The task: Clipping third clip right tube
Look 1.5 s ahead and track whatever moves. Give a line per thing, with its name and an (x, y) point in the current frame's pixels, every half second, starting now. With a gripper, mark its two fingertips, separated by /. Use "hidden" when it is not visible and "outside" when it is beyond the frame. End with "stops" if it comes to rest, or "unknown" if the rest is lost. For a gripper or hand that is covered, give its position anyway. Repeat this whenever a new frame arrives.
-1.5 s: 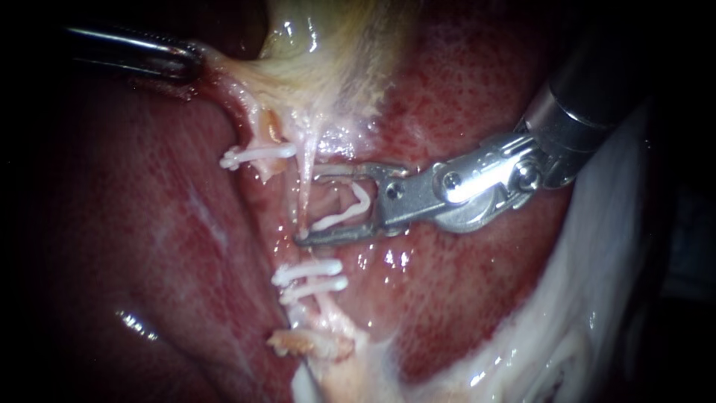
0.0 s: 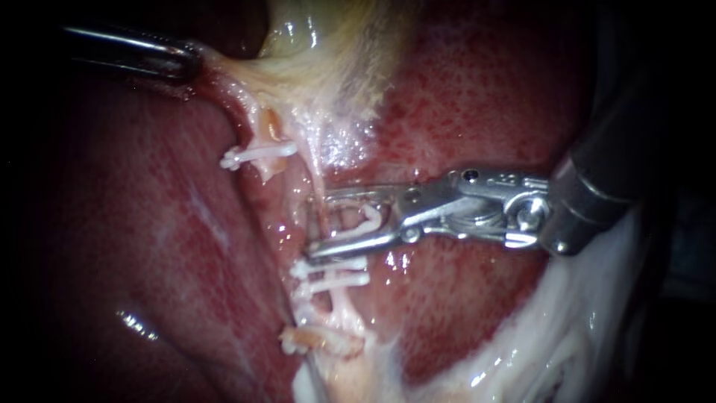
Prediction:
white surgical clip: (348, 219) (339, 218) (329, 218) (323, 214)
right gripper: (310, 195)/(307, 255) (296, 198)/(297, 251) (282, 201)/(287, 247) (274, 207)/(278, 234)

